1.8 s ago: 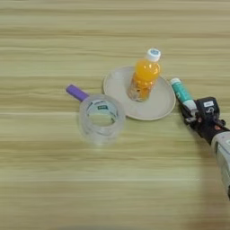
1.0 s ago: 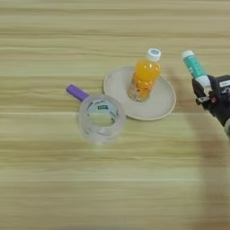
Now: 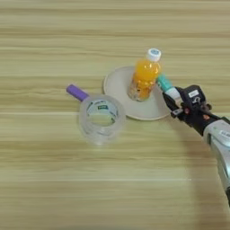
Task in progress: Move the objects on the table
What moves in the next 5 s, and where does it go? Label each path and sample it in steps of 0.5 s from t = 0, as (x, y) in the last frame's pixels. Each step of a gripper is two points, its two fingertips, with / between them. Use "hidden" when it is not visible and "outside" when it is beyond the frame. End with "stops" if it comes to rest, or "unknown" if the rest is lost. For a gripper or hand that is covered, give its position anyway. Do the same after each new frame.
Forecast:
green and white glue stick: (166, 84) (165, 88) (164, 89) (164, 90) (161, 94) (159, 94) stops
black robot gripper: (163, 92)/(174, 87) (162, 96)/(174, 90) (162, 98)/(174, 92) (161, 98)/(175, 92) (159, 100)/(179, 90) (163, 94)/(193, 79) (166, 98)/(196, 76) (152, 105)/(178, 79) (131, 113)/(151, 80) (112, 133)/(119, 92) (104, 149)/(103, 108)

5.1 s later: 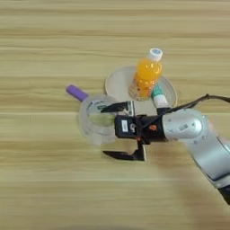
clear tape roll: (102, 119) (103, 119) (103, 119) (104, 119) (106, 115) (110, 111) (142, 102) (192, 96) (213, 87) (213, 85) (207, 93)
black robot gripper: (102, 152)/(101, 112) (100, 149)/(99, 116) (97, 146)/(97, 119) (95, 143)/(97, 122) (97, 138)/(101, 120) (101, 134)/(108, 118) (126, 124)/(138, 109) (170, 112)/(189, 101) (189, 98)/(209, 90) (188, 92)/(208, 84) (185, 100)/(202, 90)

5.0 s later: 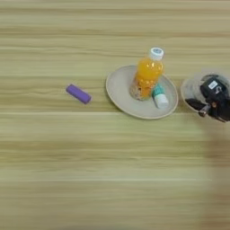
clear tape roll: (207, 93) (214, 92) (213, 97) stops
black robot gripper: (185, 100)/(202, 90) (191, 100)/(206, 91) (191, 99)/(208, 87) (191, 87)/(214, 69) (187, 86)/(215, 64) (172, 99)/(200, 72) (145, 114)/(168, 84) (113, 119)/(132, 87) (91, 110)/(108, 81) (77, 106)/(92, 80) (72, 108)/(87, 84)

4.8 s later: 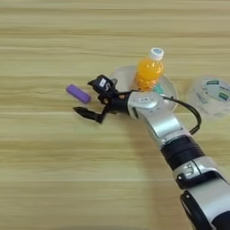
purple rectangular block: (79, 94) (79, 94) (79, 94) (78, 95) (77, 97) (75, 94) (73, 90) (107, 93) (148, 102) (185, 109) (195, 115)
black robot gripper: (73, 108)/(87, 83) (71, 108)/(86, 85) (68, 108)/(85, 86) (70, 105)/(83, 88) (72, 102)/(80, 91) (72, 99)/(78, 89) (70, 95)/(76, 85) (104, 98)/(111, 88) (143, 107)/(152, 97) (179, 112)/(190, 106) (189, 119)/(200, 113)

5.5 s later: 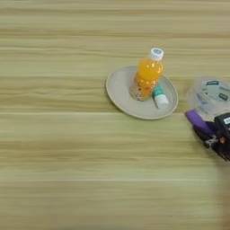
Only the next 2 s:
purple rectangular block: (199, 123) (192, 119) (192, 119) stops
black robot gripper: (193, 126)/(204, 121) (186, 121)/(197, 116) (184, 120)/(201, 111) (183, 118)/(206, 107) (181, 117)/(210, 102)

